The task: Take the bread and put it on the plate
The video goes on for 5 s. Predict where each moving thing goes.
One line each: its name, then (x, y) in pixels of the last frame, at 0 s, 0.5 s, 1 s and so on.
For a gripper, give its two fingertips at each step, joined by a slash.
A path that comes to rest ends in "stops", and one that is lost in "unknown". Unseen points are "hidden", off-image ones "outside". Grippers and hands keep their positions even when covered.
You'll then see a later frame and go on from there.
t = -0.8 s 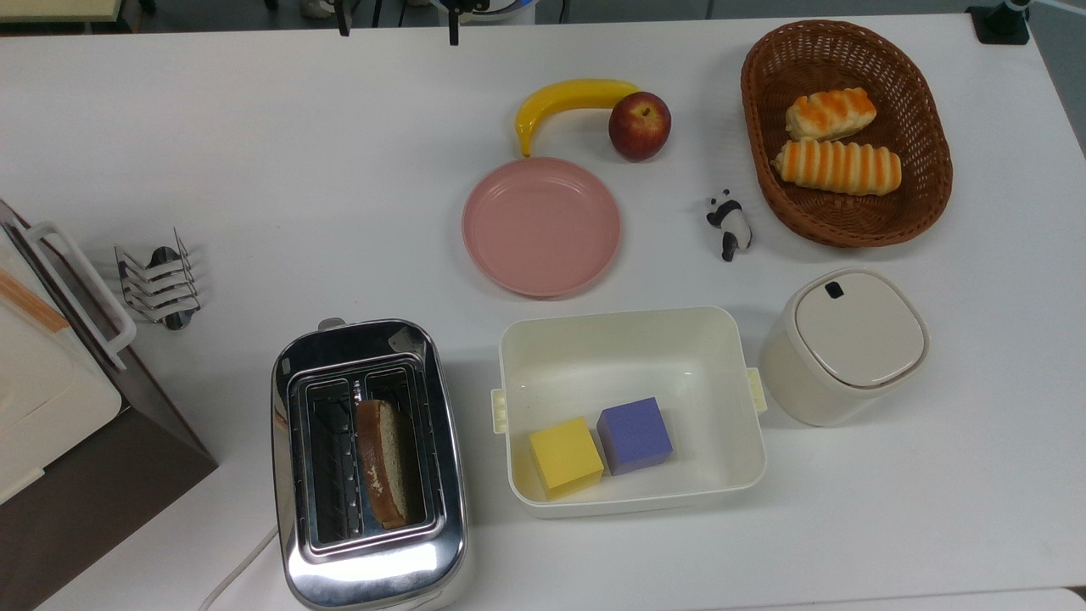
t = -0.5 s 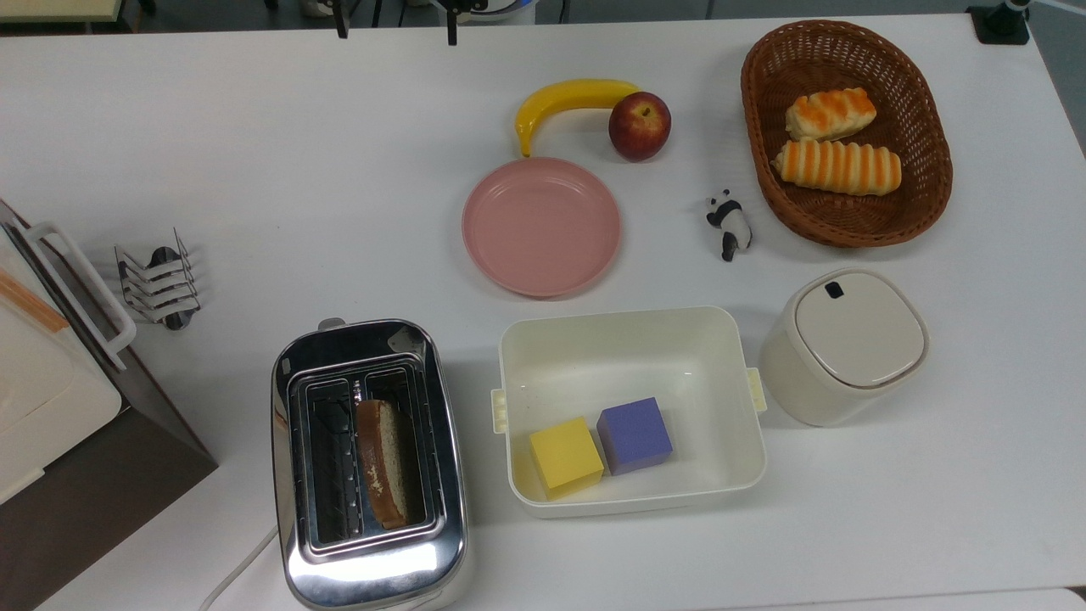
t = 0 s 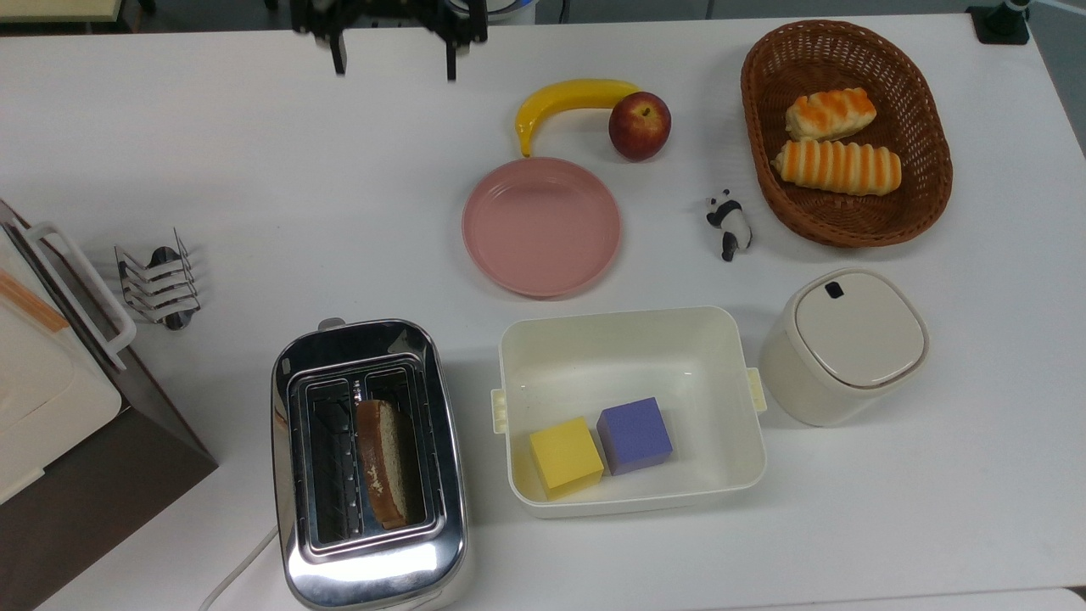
slice of brown bread: (382, 462) (382, 462) (382, 462) (382, 462) (383, 463) (367, 459) (371, 409) (436, 335) (506, 259) (532, 174) (553, 165)
gripper: (345, 73)/(447, 78) (341, 190)/(444, 194) (326, 321)/(425, 323) (322, 391)/(403, 393) (365, 431)/(388, 431) (355, 426)/(369, 426) (324, 340)/(340, 341) (405, 285)/(420, 285) (489, 222)/(500, 221) (514, 144)/(523, 141) (532, 143)/(540, 138)

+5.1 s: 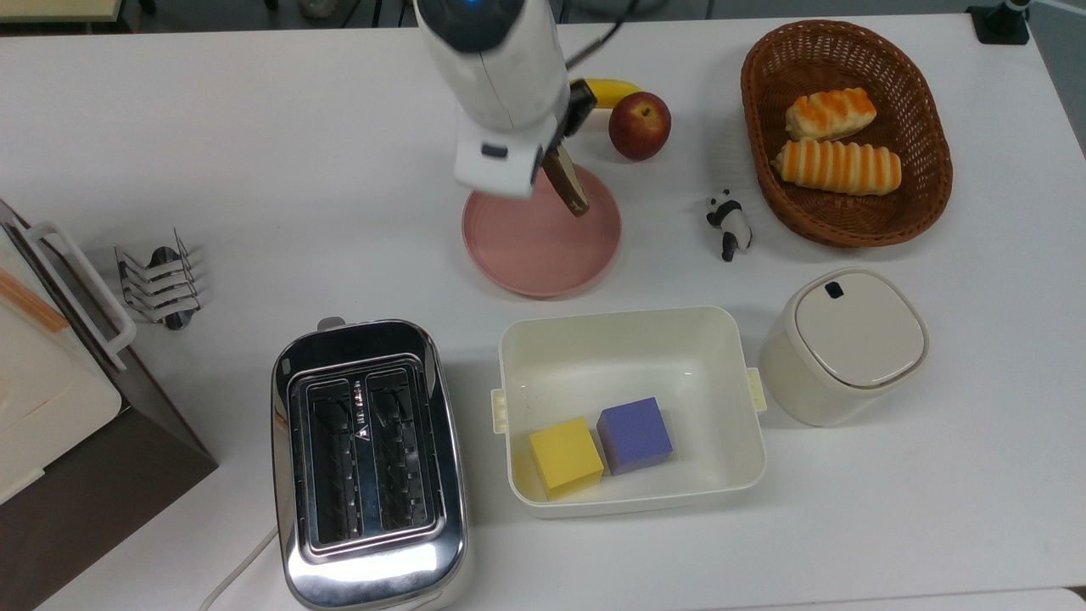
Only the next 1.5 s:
slice of brown bread: (560, 171) (539, 220) (531, 238) (531, 238)
gripper: (540, 157)/(550, 151) (506, 214)/(567, 178) (468, 219)/(545, 191) (409, 115)/(504, 118)

